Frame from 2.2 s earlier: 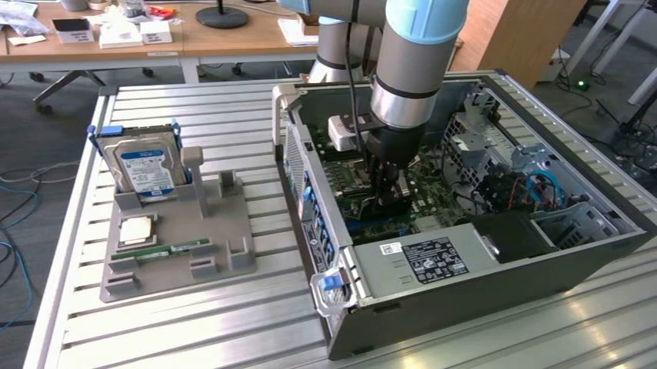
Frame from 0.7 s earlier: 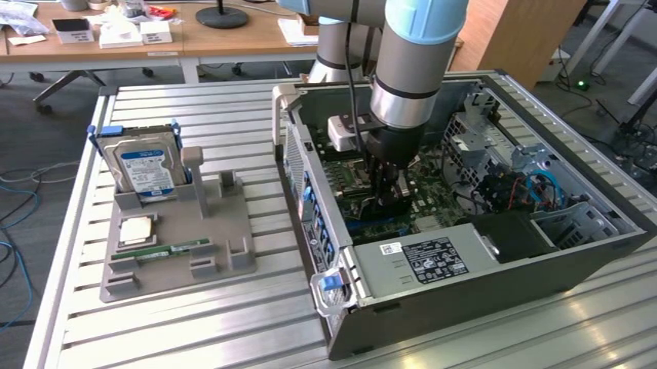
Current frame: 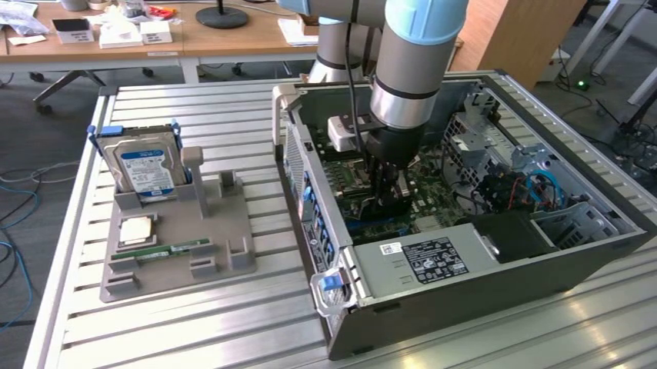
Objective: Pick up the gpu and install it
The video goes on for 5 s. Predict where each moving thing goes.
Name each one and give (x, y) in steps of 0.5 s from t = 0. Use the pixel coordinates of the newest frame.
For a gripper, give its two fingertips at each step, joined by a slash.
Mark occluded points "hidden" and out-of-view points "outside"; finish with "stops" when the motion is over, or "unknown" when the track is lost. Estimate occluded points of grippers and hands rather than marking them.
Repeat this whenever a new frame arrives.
gripper: (374, 201)/(377, 208) (374, 201)/(377, 208) (373, 199)/(378, 210) (372, 198)/(379, 211) (372, 198)/(379, 211) (371, 194)/(381, 214) (370, 191)/(383, 216) (371, 189)/(383, 214) (372, 184)/(385, 209) (373, 179)/(386, 205) (375, 175)/(388, 200)

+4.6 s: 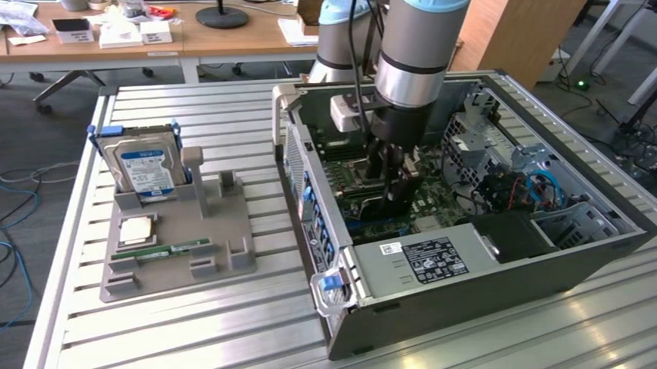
gripper: (374, 178)/(387, 204) (375, 174)/(388, 199) (377, 167)/(391, 192) (379, 160)/(393, 186) (380, 155)/(395, 181) (381, 152)/(396, 178) (382, 151)/(396, 177) (382, 151)/(396, 177) (382, 151)/(396, 177) (383, 154)/(395, 175) (385, 160)/(392, 171)

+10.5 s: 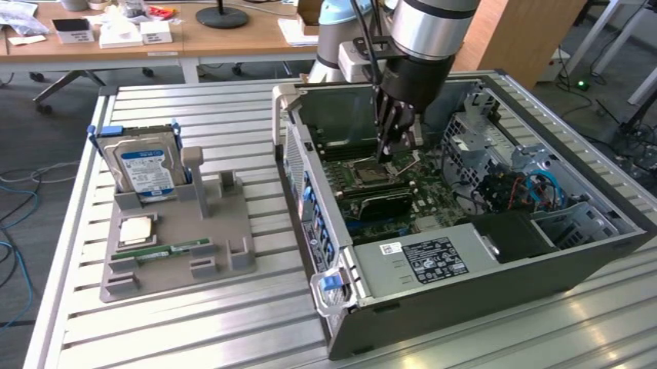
gripper: (382, 160)/(382, 160) (382, 160)/(382, 160) (383, 160)/(384, 160) (384, 160)/(384, 160) (383, 164)/(383, 165) (382, 168)/(383, 168) (382, 168)/(382, 168) (382, 168)/(382, 168) (382, 169)/(382, 169) (381, 172)/(381, 172) (381, 175)/(381, 175)

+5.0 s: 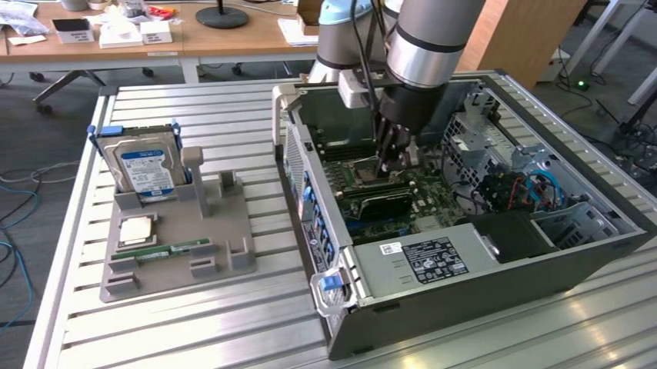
gripper: (381, 175)/(381, 175) (380, 179)/(380, 179) (379, 181)/(379, 181) (380, 181)/(380, 181) (380, 182)/(380, 182) (380, 184)/(380, 184) (380, 184)/(380, 184) (380, 185)/(380, 185) stops

